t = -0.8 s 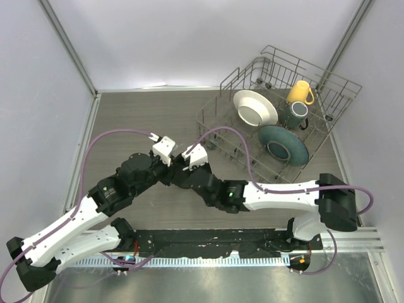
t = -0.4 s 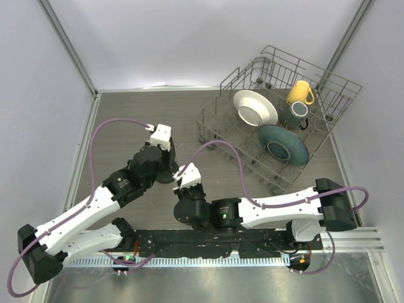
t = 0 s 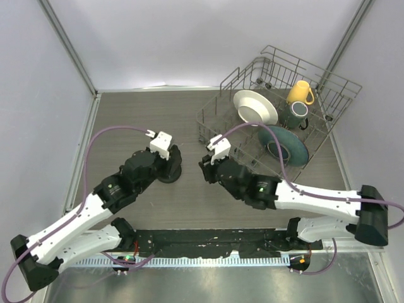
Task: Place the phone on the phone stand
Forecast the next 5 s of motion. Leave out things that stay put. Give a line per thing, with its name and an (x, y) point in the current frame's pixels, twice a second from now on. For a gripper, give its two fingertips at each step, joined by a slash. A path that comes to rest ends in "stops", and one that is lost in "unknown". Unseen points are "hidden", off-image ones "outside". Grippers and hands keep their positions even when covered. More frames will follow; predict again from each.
black phone stand with round base: (170, 167) (182, 192) (185, 197) (185, 198) (186, 201) (191, 201) (188, 191) (187, 188) stops
black phone: (174, 157) (183, 181) (185, 187) (186, 187) (186, 189) (189, 188) (190, 180) (189, 176) (189, 174) stops
robot's left gripper: (172, 157)/(175, 158) (183, 184)/(185, 187) (185, 187)/(186, 190) (187, 188)/(188, 191) (186, 188)/(187, 191) (191, 186)/(192, 189) (190, 177)/(192, 180) (188, 173)/(190, 175) (179, 165)/(190, 174) (182, 167)/(192, 175) (187, 172)/(189, 173)
robot's right gripper: (199, 164)/(204, 161) (196, 184)/(200, 171) (195, 199)/(194, 186) (189, 198)/(189, 186) (186, 199)/(186, 193) (191, 196)/(197, 192) (197, 190)/(209, 182) (207, 188)/(218, 178) (208, 191)/(217, 180) (214, 194)/(223, 183) (217, 197)/(225, 186)

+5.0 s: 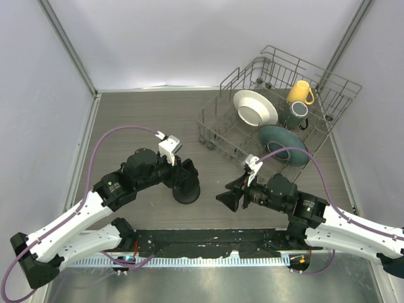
black phone stand with round base: (186, 186) (172, 180) (151, 163) (126, 139) (107, 118) (124, 108) (111, 105) (105, 107) (101, 106) stops
black phone: (188, 170) (176, 163) (151, 145) (123, 120) (104, 99) (119, 90) (109, 87) (100, 88) (96, 87) stops
robot's left gripper: (187, 172)/(189, 173) (176, 166)/(179, 167) (146, 141)/(149, 142) (120, 109)/(123, 109) (101, 95)/(104, 95) (119, 83)/(121, 84) (106, 82)/(108, 82) (98, 84)/(100, 84) (94, 82)/(96, 82) (82, 76)/(101, 76) (73, 84)/(94, 77)
robot's right gripper: (217, 197)/(225, 186) (217, 197)/(225, 186) (216, 197)/(225, 187) (222, 198)/(230, 187) (223, 195)/(232, 184) (223, 190)/(233, 180) (223, 190)/(233, 180) (223, 189)/(234, 179) stops

